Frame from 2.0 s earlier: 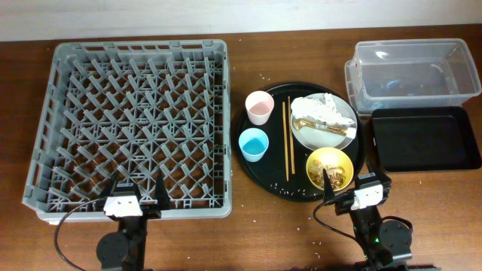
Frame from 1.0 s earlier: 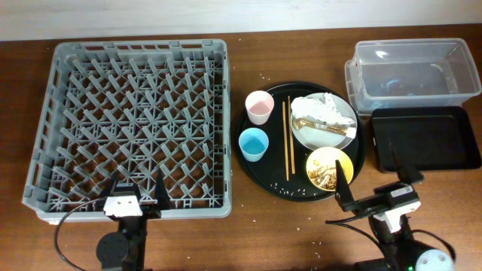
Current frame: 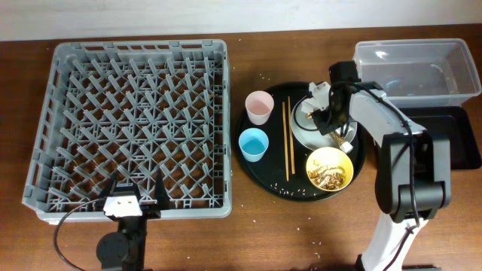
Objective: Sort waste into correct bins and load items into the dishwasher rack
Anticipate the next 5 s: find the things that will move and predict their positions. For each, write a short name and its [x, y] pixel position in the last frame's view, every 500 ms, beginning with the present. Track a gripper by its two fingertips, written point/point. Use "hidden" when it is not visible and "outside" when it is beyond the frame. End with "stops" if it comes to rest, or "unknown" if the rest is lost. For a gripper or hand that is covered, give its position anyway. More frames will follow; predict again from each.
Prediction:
crumpled white napkin: [325, 120] [389, 90] [405, 84] stops
gold wrapper: [327, 129] [371, 86] [380, 78] [380, 78] [380, 78] [380, 78] [380, 78] [380, 78] [380, 78] hidden [380, 78]
yellow bowl: [329, 169] [329, 169] [329, 169] [361, 148] [412, 117] [418, 117] [354, 155] [328, 172] [324, 170] stops
food scraps: [327, 175] [327, 175] [327, 175] [363, 158] [415, 135] [413, 144] stops
blue cup: [254, 145] [254, 145] [254, 145] [254, 144] [253, 144] [253, 144] [253, 144] [253, 144] [261, 136] [280, 99] [240, 89]
robot's left gripper: [116, 175]/[157, 171] [116, 175]/[157, 171] [116, 175]/[157, 171] [116, 175]/[157, 171] [116, 175]/[157, 171] [116, 175]/[157, 171] [116, 175]/[157, 171] [116, 175]/[157, 171] [116, 175]/[157, 171] [150, 87]/[183, 91] [224, 103]/[227, 83]
robot's right gripper: [322, 124]/[323, 123] [403, 43]/[426, 61] [312, 132]/[343, 136] [308, 162]/[308, 162] [403, 107]/[403, 107] [446, 106]/[446, 106] [324, 143]/[324, 143] [295, 165]/[308, 165] [263, 144]/[263, 144] [299, 104]/[300, 104] [249, 87]/[249, 87]

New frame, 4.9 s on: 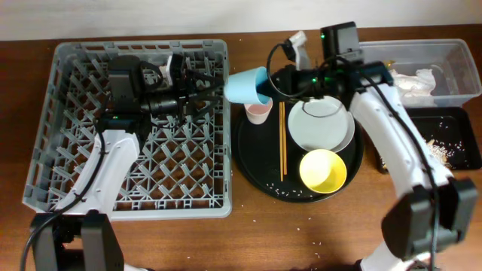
blue cup: [247, 87] [216, 95] [194, 84] [188, 151] [184, 175] stops
pink cup: [258, 107] [258, 107] [258, 107] [258, 107] [258, 107] [261, 108] [267, 73] [230, 78] [227, 82] [226, 83] [199, 108]
robot's left gripper: [220, 98]/[222, 83] [225, 103]/[227, 83] [195, 78]/[196, 69] [170, 133]/[194, 129] [168, 161]/[197, 158] [167, 115]/[198, 110] [207, 98]/[235, 89] [234, 90]/[242, 87] [232, 91]/[239, 87] [227, 86]/[232, 83] [163, 101]/[185, 95]
robot's right gripper: [258, 88]/[258, 88] [224, 100]/[224, 100] [269, 74]/[276, 81] [310, 90]/[341, 94] [293, 93]/[324, 93] [269, 108]/[280, 110] [284, 74]/[284, 74] [243, 75]/[243, 75] [240, 84]/[240, 84] [237, 85]/[238, 86] [275, 92]/[299, 101]

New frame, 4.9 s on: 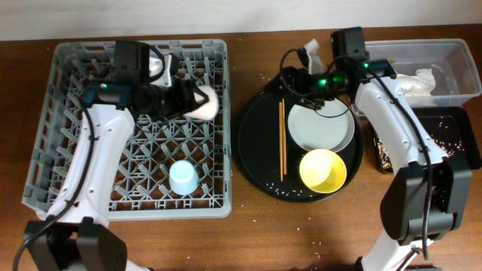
yellow bowl: [322, 171] [322, 171] [322, 171] [322, 171] [322, 172] [315, 174] [311, 175] stops
pink cup: [201, 102] [189, 131] [187, 131] [185, 130] [185, 130] [185, 130] [185, 130] [185, 130] [185, 130] hidden hidden
light grey plate: [321, 123] [321, 123] [321, 123] [321, 123] [323, 125] [319, 123] [310, 119] [301, 113] [310, 118] [293, 99] [229, 69]
wooden chopstick: [285, 135] [285, 135] [285, 135] [285, 135] [285, 135] [283, 135] [280, 135] [276, 135] [273, 135] stops
wooden chopstick: [281, 142] [281, 142] [281, 142] [281, 142] [281, 142] [280, 142] [275, 142] [268, 142] stops
robot's left gripper: [192, 105]/[209, 97] [174, 129]/[201, 129] [232, 90]/[266, 93] [280, 116]/[300, 116] [291, 126]/[303, 126] [296, 125]/[296, 125] [271, 103]/[271, 103] [269, 113]/[276, 113] [273, 112]/[281, 113] [284, 116]/[284, 116] [166, 26]/[166, 26]
robot's right gripper: [265, 88]/[286, 97] [282, 99]/[309, 107] [324, 96]/[356, 105] [331, 99]/[365, 108] stops

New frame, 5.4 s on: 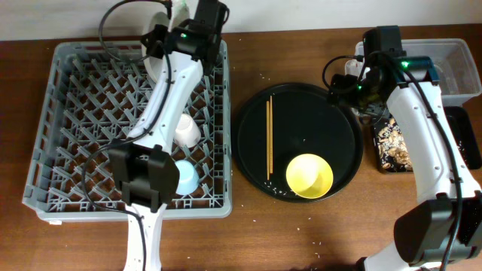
yellow bowl: [310, 176] [310, 176] [310, 176] [307, 151] [262, 112] [217, 73] [192, 50] [195, 52] [203, 51] [200, 55] [194, 61]
light grey plate: [160, 48] [167, 60] [170, 70] stops
robot's left gripper: [145, 40]/[145, 40] [169, 34]/[205, 41] [274, 137]/[298, 143] [289, 149]/[289, 149] [159, 39]/[159, 39] [175, 60]/[182, 62] [189, 76]/[201, 79] [174, 43]/[195, 37] [182, 71]/[195, 64] [182, 66]/[182, 66] [177, 53]/[177, 53]
robot's right gripper: [331, 98]/[368, 107] [331, 98]/[368, 108] [404, 72]/[442, 94] [409, 72]/[447, 96] stops

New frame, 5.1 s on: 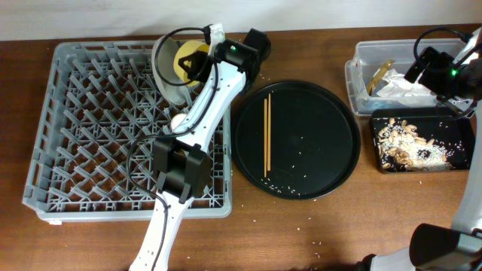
yellow bowl: [193, 62] [198, 62] [205, 75] [208, 80] stops
wooden chopstick: [269, 132] [269, 132] [269, 132] [269, 132] [275, 132] [286, 140] [292, 151] [286, 145] [277, 134] [265, 126] [233, 108]
wooden chopstick: [265, 138] [265, 138] [265, 138] [265, 138] [265, 138] [269, 147] [275, 166] [268, 159] [257, 145] [252, 140] [252, 140]
round black tray: [296, 140] [296, 140] [296, 140] [296, 140] [296, 140] [300, 143] [309, 149] [304, 145] [296, 137] [293, 134] [293, 134]
robot's left gripper: [180, 61]/[180, 61] [184, 60]/[184, 61] [193, 77]/[209, 83] [267, 98]/[289, 102] [271, 108]/[288, 111] [271, 133]/[283, 137] [266, 116]/[277, 119] [274, 132]/[285, 134] [256, 108]/[268, 110] [276, 129]/[289, 131] [276, 131]/[276, 131]

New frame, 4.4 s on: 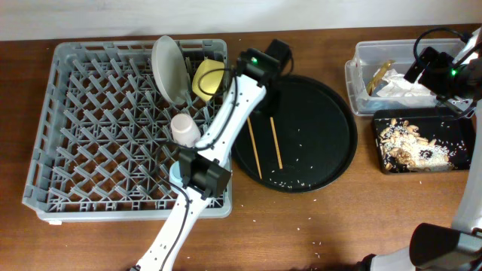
wooden chopstick: [273, 130] [242, 113] [210, 95] [214, 136] stops
wooden chopstick: [252, 140] [252, 140] [252, 140] [252, 140] [252, 140] [259, 135] [256, 134] [232, 139] [221, 142] stops
robot's left gripper: [254, 109]/[267, 111] [276, 131]/[276, 131] [214, 74]/[214, 74] [215, 130]/[229, 131] [257, 114]/[270, 116] [247, 124]/[258, 123] [257, 82]/[257, 82] [219, 115]/[224, 115] [178, 48]/[230, 49] [180, 55]/[231, 56] [180, 55]/[231, 56]
robot's right gripper: [408, 72]/[446, 96] [408, 72]/[445, 96] [408, 72]/[445, 96] [408, 72]/[445, 96] [408, 72]/[445, 96] [408, 72]/[445, 96] [408, 72]/[445, 96] [408, 72]/[445, 96] [408, 72]/[445, 96] [364, 116]/[413, 118] [328, 166]/[364, 162]

